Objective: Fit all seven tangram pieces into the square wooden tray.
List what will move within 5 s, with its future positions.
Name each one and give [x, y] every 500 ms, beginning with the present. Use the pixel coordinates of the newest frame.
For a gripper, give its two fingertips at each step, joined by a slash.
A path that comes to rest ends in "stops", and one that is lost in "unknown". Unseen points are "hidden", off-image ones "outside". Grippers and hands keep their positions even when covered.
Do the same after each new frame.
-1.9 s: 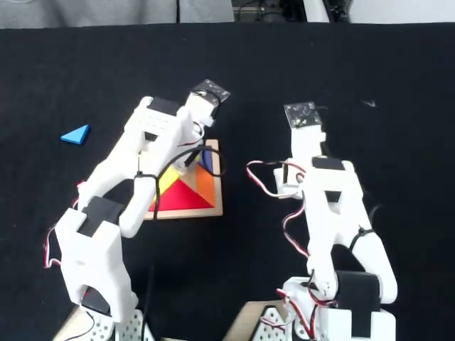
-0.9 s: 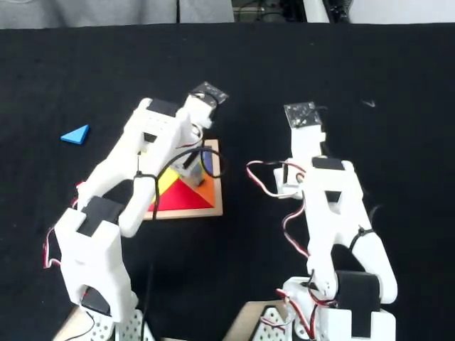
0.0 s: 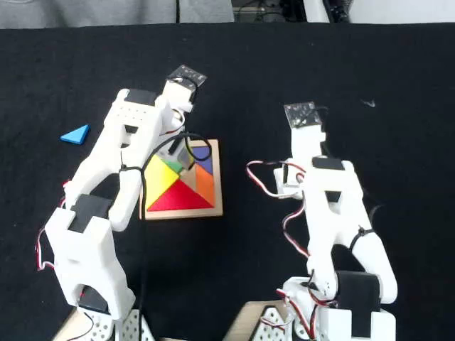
light blue triangle piece: [76, 135] [76, 135] [76, 135] [76, 135] [76, 135] [76, 135] [76, 135] [78, 135] [81, 132] [85, 130] [87, 129]
left gripper: [190, 169]/[166, 159] [182, 158]/[159, 152] [177, 150]/[154, 147] [183, 151]/[160, 149] [189, 152]/[166, 150] [148, 154]/[126, 152] [88, 154]/[66, 151] [77, 147]/[59, 141] [77, 145]/[61, 140] [76, 142]/[62, 139] [72, 135]/[60, 133]

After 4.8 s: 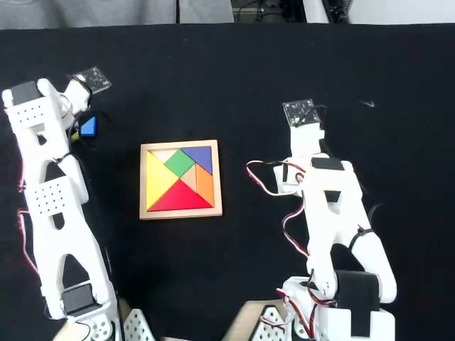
light blue triangle piece: [87, 129] [87, 129] [89, 131] [97, 143] [102, 153] [102, 153] hidden [100, 154] stops
left gripper: [75, 141]/[63, 138] [67, 126]/[57, 126] [76, 131]/[66, 131] [92, 134]/[81, 135] [103, 144]/[87, 142] [123, 164]/[93, 152] [123, 171]/[92, 158] [120, 169]/[95, 159] stops

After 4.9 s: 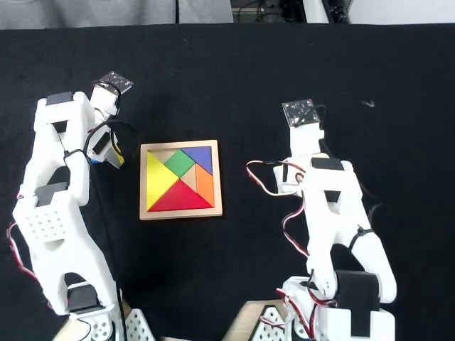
light blue triangle piece: [100, 154] [101, 154] [101, 154] [102, 158] [107, 153] [105, 156] [104, 156] hidden [152, 143] [165, 156] [166, 156]
left gripper: [120, 168]/[96, 159] [116, 163]/[97, 159] [114, 161]/[98, 158] [113, 163]/[98, 159] [123, 148]/[109, 148] [113, 158]/[96, 155] [117, 168]/[94, 159] [105, 157]/[96, 156] [162, 143]/[151, 146] [173, 160]/[161, 156] [175, 162]/[162, 155]

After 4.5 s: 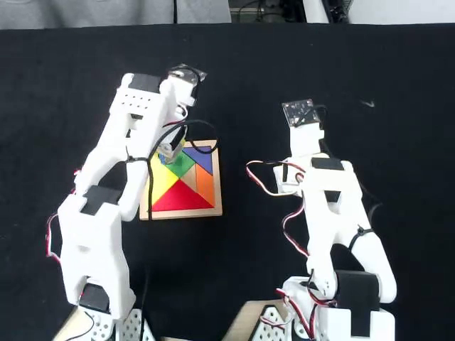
left gripper: [173, 160]/[161, 156] [175, 162]/[162, 155] [178, 165]/[163, 155] [181, 168]/[164, 154] [173, 156]/[151, 143] [166, 145]/[138, 131] [132, 116]/[105, 108] [80, 75]/[58, 77] [21, 69]/[9, 72] [4, 266]/[0, 270] [76, 180]/[70, 181]
right gripper: [294, 177]/[313, 175] [294, 177]/[313, 175] [294, 177]/[313, 175] [294, 177]/[313, 175] [294, 177]/[313, 175] [294, 177]/[313, 175] [298, 167]/[316, 165] [304, 149]/[321, 147] [313, 128]/[328, 126] [363, 254]/[372, 254] [321, 201]/[357, 196]

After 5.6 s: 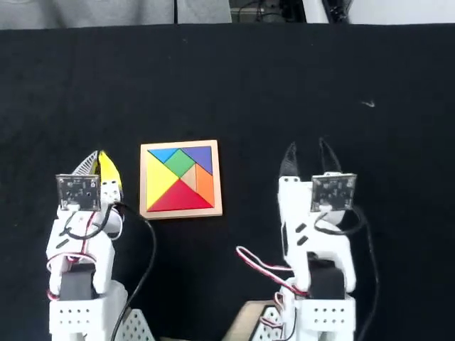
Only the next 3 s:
left gripper: [102, 151]/[97, 151] [115, 195]/[107, 195] [117, 224]/[108, 224] [116, 225]/[108, 225] [113, 224]/[105, 224] [108, 224]/[100, 224] [108, 224]/[99, 224]
right gripper: [294, 142]/[321, 138] [282, 195]/[307, 190] [286, 230]/[308, 226] [290, 232]/[311, 233] stops

